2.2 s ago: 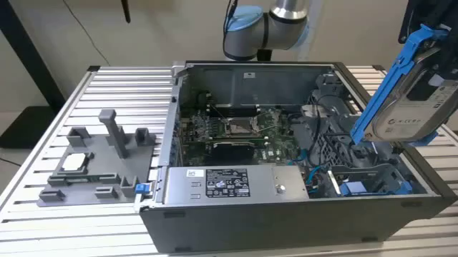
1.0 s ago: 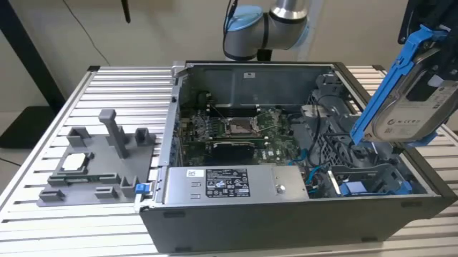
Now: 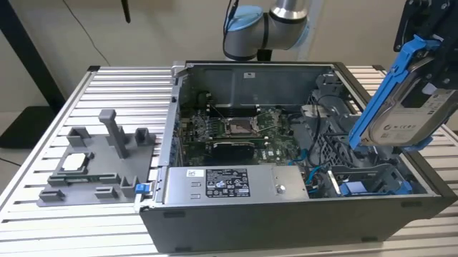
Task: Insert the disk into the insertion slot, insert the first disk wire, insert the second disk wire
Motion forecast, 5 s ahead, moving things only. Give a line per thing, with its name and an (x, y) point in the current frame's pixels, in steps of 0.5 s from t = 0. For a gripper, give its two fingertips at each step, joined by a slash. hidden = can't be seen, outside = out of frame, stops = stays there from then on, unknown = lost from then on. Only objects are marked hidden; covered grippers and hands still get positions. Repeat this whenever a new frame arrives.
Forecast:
hard disk in blue caddy: (406, 100) (403, 105) (400, 109) (400, 110) (398, 112) (396, 114) (393, 119) (391, 124) (387, 130) (384, 135) (381, 140)
gripper: (402, 100)/(402, 100) (399, 104)/(399, 104) (397, 108)/(397, 108) (397, 108)/(397, 108) (396, 109)/(396, 109) (394, 112)/(394, 112) (390, 117)/(390, 117) (388, 122)/(388, 122) (385, 127)/(385, 127) (382, 132)/(382, 132) (379, 136)/(379, 136)

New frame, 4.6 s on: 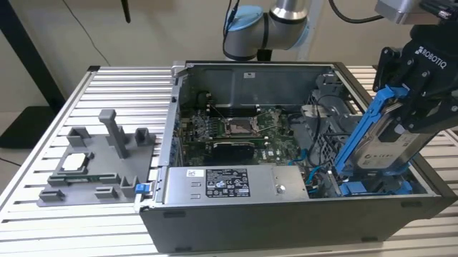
hard disk in blue caddy: (384, 136) (380, 141) (378, 145) (376, 148) (374, 152) (371, 156) (369, 161) (367, 167) (365, 173) (363, 179) (362, 181)
gripper: (381, 133)/(381, 133) (378, 137)/(378, 137) (377, 141)/(377, 141) (374, 145)/(374, 145) (372, 149)/(372, 149) (370, 151)/(370, 151) (361, 126)/(391, 169) (363, 123)/(393, 166) (360, 118)/(390, 160) (354, 113)/(382, 152) (352, 113)/(379, 151)

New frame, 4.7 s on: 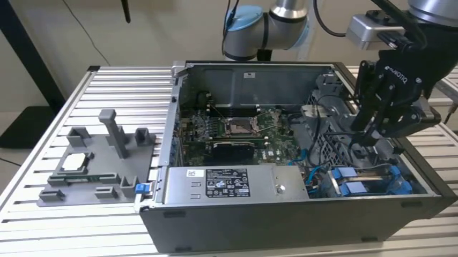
gripper: (353, 113)/(380, 151) (352, 114)/(378, 152) (350, 114)/(375, 152) (350, 113)/(374, 151) (357, 136)/(357, 136) (357, 136)/(357, 136) (357, 136)/(357, 136) (357, 136)/(357, 136) (360, 137)/(360, 137) (365, 138)/(365, 138) (369, 139)/(369, 139)

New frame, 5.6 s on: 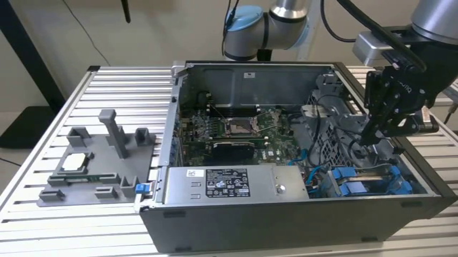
black disk power cable: (348, 133) (349, 133) (349, 133) (350, 134) (352, 134) (354, 134) (355, 135) (356, 135) stops
gripper: (369, 139)/(369, 139) (369, 139)/(369, 139) (370, 140)/(370, 140) (371, 143)/(371, 143) (374, 146)/(374, 146) (375, 148)/(375, 148) (377, 150)/(377, 150) (378, 152)/(378, 152) (378, 153)/(378, 153) stops

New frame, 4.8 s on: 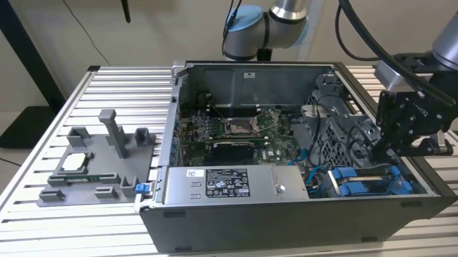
gripper: (379, 156)/(379, 156) (379, 157)/(379, 157) (379, 157)/(379, 157) (379, 157)/(379, 157) (377, 159)/(377, 159) (378, 157)/(378, 157) (381, 162)/(381, 162) (380, 163)/(380, 163) (381, 163)/(381, 163) (381, 165)/(381, 165) (380, 167)/(380, 167)

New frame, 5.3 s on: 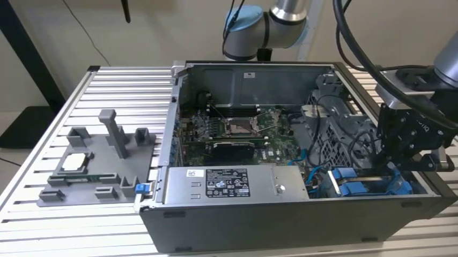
gripper: (379, 168)/(379, 168) (374, 139)/(402, 181) (380, 130)/(410, 173) (384, 124)/(416, 167) (384, 124)/(416, 167) (386, 124)/(418, 166) (390, 124)/(422, 167) (393, 124)/(425, 166) (393, 121)/(423, 164) (392, 122)/(421, 165) (397, 146)/(397, 146)

